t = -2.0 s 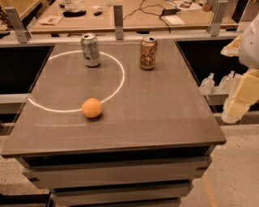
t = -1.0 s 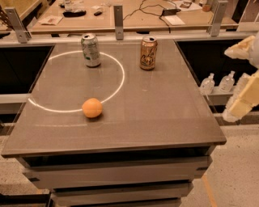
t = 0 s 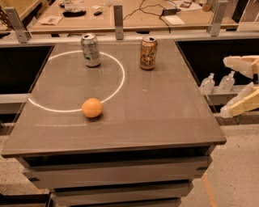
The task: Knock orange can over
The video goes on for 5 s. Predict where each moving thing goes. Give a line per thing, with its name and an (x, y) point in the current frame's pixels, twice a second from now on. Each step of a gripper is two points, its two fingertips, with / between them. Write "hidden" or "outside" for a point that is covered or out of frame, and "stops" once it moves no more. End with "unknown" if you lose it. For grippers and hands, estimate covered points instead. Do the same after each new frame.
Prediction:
robot gripper: (222, 114)/(225, 61) (214, 107)/(220, 61) (208, 104)/(220, 61) (192, 98)/(207, 63) (180, 91)/(197, 59) (171, 84)/(188, 55) (164, 77)/(180, 50) (158, 70)/(173, 47) (151, 65)/(167, 45) (145, 62)/(161, 43) (140, 57)/(155, 40)

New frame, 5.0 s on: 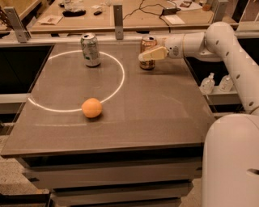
orange soda can: (149, 53) (148, 51) (151, 48) (158, 41) (164, 34) (165, 35) (166, 36) (164, 43) (166, 51) (166, 64) (166, 72)
robot gripper: (140, 57)/(155, 40) (138, 53)/(147, 40) (142, 49)/(149, 38) (150, 43)/(156, 30) (155, 39)/(161, 23) (156, 44)/(160, 24) (156, 49)/(159, 26) (156, 55)/(157, 33) (159, 62)/(156, 42) (160, 74)/(157, 57) (160, 81)/(155, 66)

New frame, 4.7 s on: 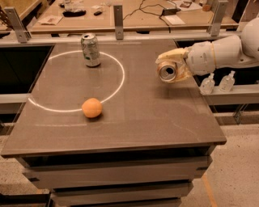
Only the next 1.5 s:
orange soda can: (167, 68) (165, 74) (164, 80) (163, 83)
robot gripper: (161, 78)/(157, 62) (160, 83)/(155, 68) (158, 89)/(153, 75) (157, 93)/(151, 79)

